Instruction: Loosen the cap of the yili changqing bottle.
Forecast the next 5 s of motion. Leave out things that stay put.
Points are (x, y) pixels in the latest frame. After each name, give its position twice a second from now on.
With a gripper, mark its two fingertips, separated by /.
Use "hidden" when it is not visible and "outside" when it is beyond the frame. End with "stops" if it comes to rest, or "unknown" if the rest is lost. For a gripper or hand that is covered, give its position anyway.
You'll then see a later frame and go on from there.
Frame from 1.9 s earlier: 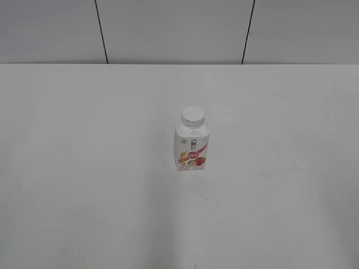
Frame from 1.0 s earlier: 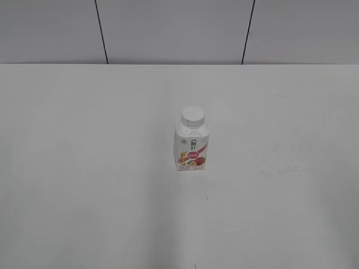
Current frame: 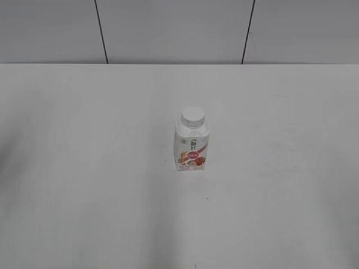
robot's left gripper: outside (1, 52)/(15, 52) (88, 90)/(97, 94) (117, 120)/(128, 132) (142, 130)/(148, 146) (174, 139)/(178, 157) (193, 142)/(197, 161) (198, 144)/(201, 161) stops

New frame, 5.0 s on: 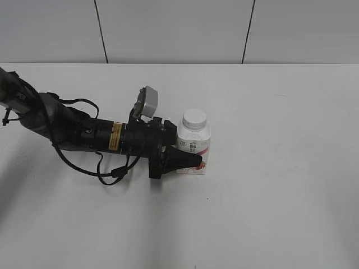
robot's right gripper: outside outside outside (298, 71)/(329, 75) (230, 74)/(259, 79) (196, 96)/(222, 100) (181, 109)/(206, 114) (179, 120)/(204, 124) (182, 121)/(204, 124) (187, 125)/(204, 119) (195, 129)/(197, 114)

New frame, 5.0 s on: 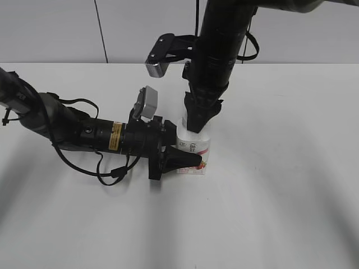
robot's right gripper: (195, 129)/(197, 114) (196, 130)/(195, 114) (196, 130)/(195, 114) (186, 121)/(194, 102) (176, 109)/(203, 105) (178, 116)/(207, 115) (177, 117)/(206, 116) (183, 119)/(204, 118) (188, 122)/(203, 113) (197, 124)/(198, 109) (201, 124)/(196, 109)

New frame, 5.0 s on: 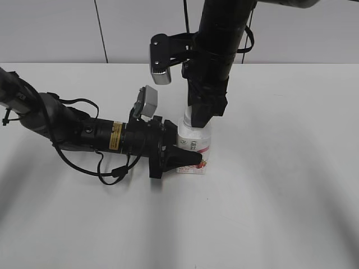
white bottle cap: (196, 115) (195, 115) (195, 115) (195, 115) (195, 115) (195, 115) (195, 115) (195, 115) (196, 108) (204, 102) (220, 95)
robot's right gripper: (201, 124)/(196, 109) (196, 125)/(192, 110) (192, 129)/(190, 109) (183, 114)/(191, 94) (173, 103)/(203, 98) (179, 109)/(211, 108) (177, 115)/(209, 115) (179, 119)/(206, 119) (183, 112)/(202, 109) (196, 110)/(212, 102) (211, 104)/(223, 92)

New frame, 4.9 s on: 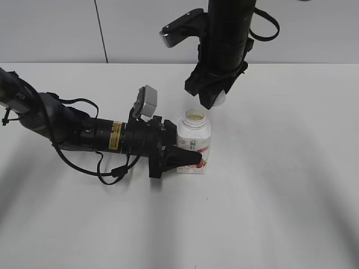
white bottle cap: (215, 98) (238, 90) (261, 109) (283, 129) (306, 149) (305, 149) stops
robot's right gripper: (207, 106)/(220, 94) (232, 96)/(249, 88) (283, 132)/(302, 130) (299, 152)/(318, 152) (295, 151)/(315, 152) (294, 150)/(314, 152) (292, 152)/(316, 154) (299, 129)/(324, 130) stops

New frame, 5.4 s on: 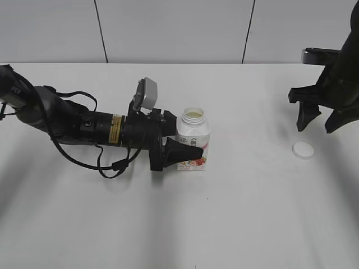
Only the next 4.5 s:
robot's left gripper: (198, 136)/(201, 153) (201, 126)/(203, 143) (202, 102)/(205, 118) (153, 32)/(169, 44) (71, 23)/(97, 29) (51, 62)/(79, 64) (54, 77)/(83, 78) (29, 96)/(61, 99) outside/(5, 116) outside
robot's right gripper: (301, 129)/(326, 131) (301, 130)/(327, 131) (304, 112)/(330, 113) (314, 74)/(341, 76) (322, 74)/(350, 74) (327, 75)/(355, 75) (335, 89)/outside (332, 86)/outside outside outside

